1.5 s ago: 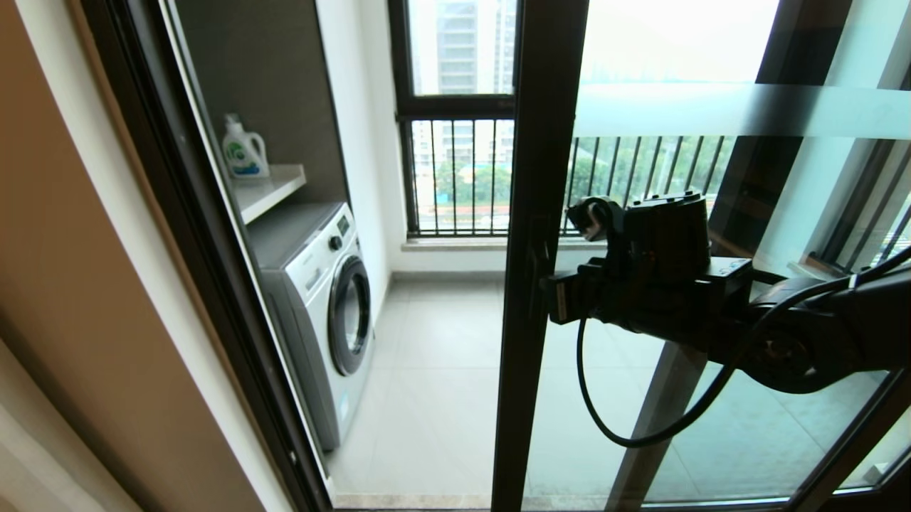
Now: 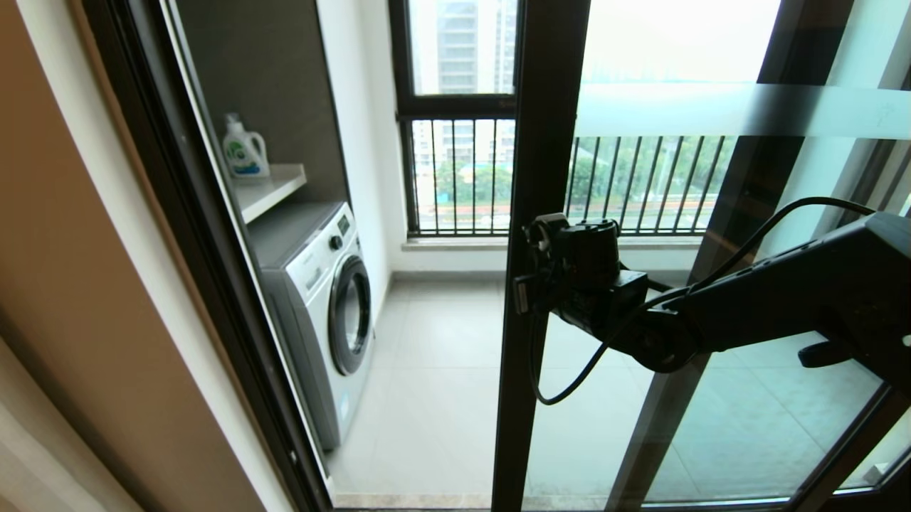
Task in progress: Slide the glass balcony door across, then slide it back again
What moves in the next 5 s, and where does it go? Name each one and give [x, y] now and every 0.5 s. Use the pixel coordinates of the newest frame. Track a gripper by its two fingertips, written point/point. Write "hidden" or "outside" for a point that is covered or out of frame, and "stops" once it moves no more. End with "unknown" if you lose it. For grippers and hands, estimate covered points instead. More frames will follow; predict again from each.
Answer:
black-framed sliding glass door: [706, 250] [716, 252] [725, 253] [735, 255] [749, 257] [758, 260] [768, 264] [782, 268] [789, 271] [795, 274] [800, 276]
right gripper: [522, 282]/[528, 276] [541, 279]/[547, 273] [559, 277]/[565, 271] [578, 274]/[584, 269] [605, 270]/[611, 265] [623, 270]/[629, 265] [642, 270]/[648, 264] [675, 267]/[680, 262] [694, 266]/[699, 260] [711, 265]/[717, 259] [724, 265]/[730, 260]

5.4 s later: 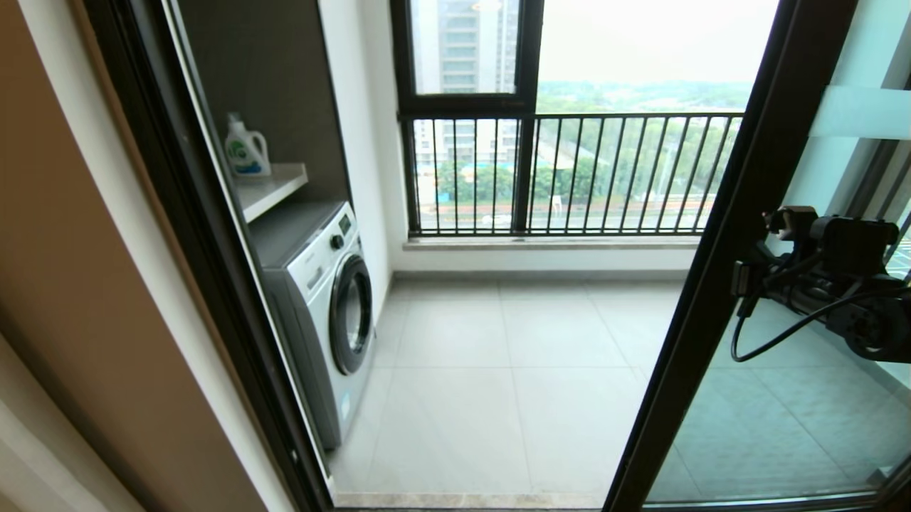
right gripper: [735, 266]/[740, 260] [751, 268]/[757, 262] [758, 264]/[763, 259] [748, 253]/[753, 247] [784, 257]/[790, 250] [813, 264]/[818, 258] [817, 269]/[823, 263] [808, 266]/[813, 260] [792, 261]/[798, 255] [783, 258]/[788, 253] [772, 258]/[778, 252]

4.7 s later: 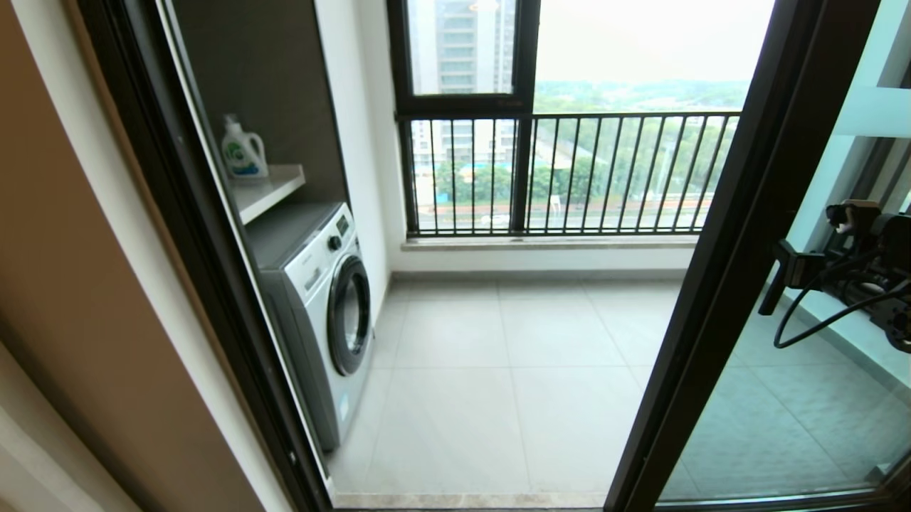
black-framed sliding glass door: [813, 284] [807, 281] [801, 277] [792, 272] [776, 266] [761, 262] [749, 259] [736, 256] [721, 253] [705, 251] [688, 248]
right gripper: [780, 257]/[786, 252] [768, 258]/[774, 252] [757, 259]/[762, 253] [735, 260]/[741, 254] [694, 262]/[699, 256] [659, 263]/[664, 258] [630, 264]/[636, 258] [602, 264]/[607, 259] [571, 267]/[577, 261] [540, 272]/[545, 266] [507, 276]/[512, 270]

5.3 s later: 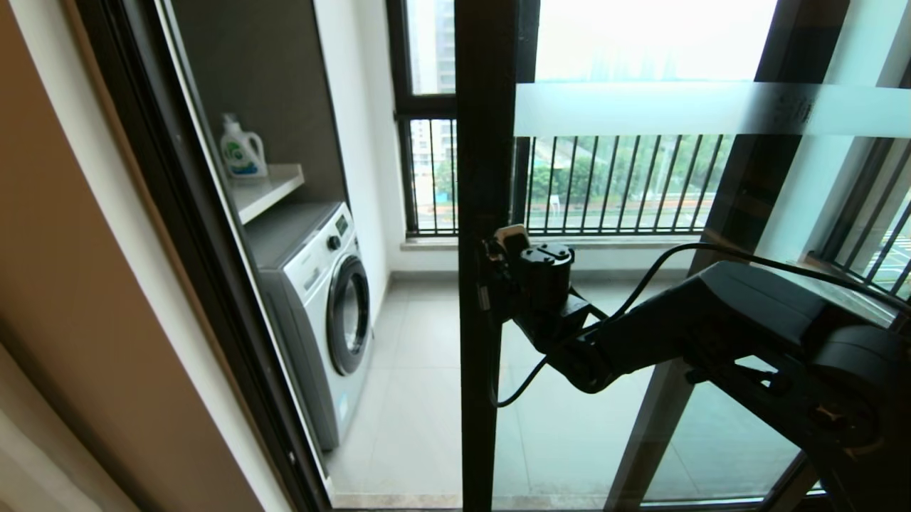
black-framed sliding glass door: [678, 247] [663, 247] [650, 246] stops
right gripper: [485, 277]/[491, 272] [465, 282]/[471, 276] [451, 285]/[457, 280] [500, 275]/[507, 270] [600, 254]/[609, 249] [702, 240]/[710, 235] outside outside outside outside outside

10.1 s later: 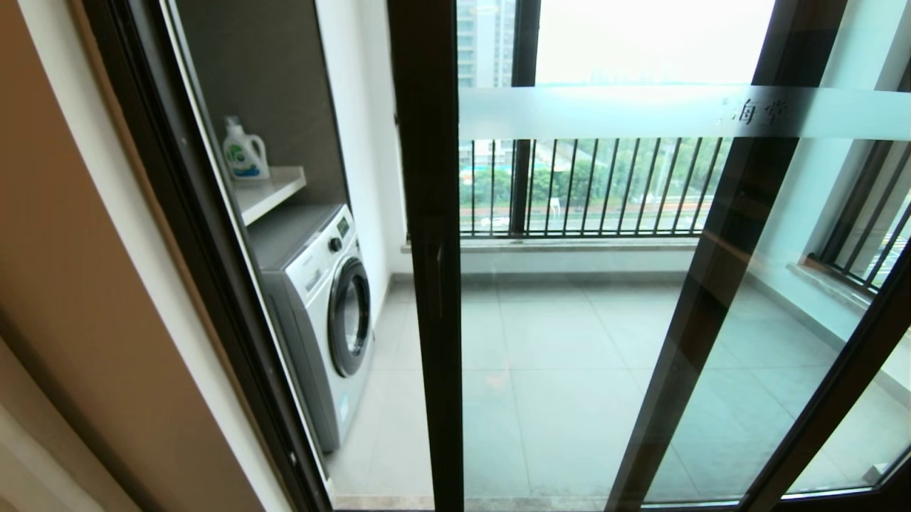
left gripper: outside outside outside [298, 203]/[304, 210] [390, 232]/[396, 237] [439, 250]/[446, 254] [467, 254]/[474, 257] [463, 259]/[470, 262] [448, 264]/[455, 266] [441, 263]/[448, 265] [433, 263]/[440, 265]

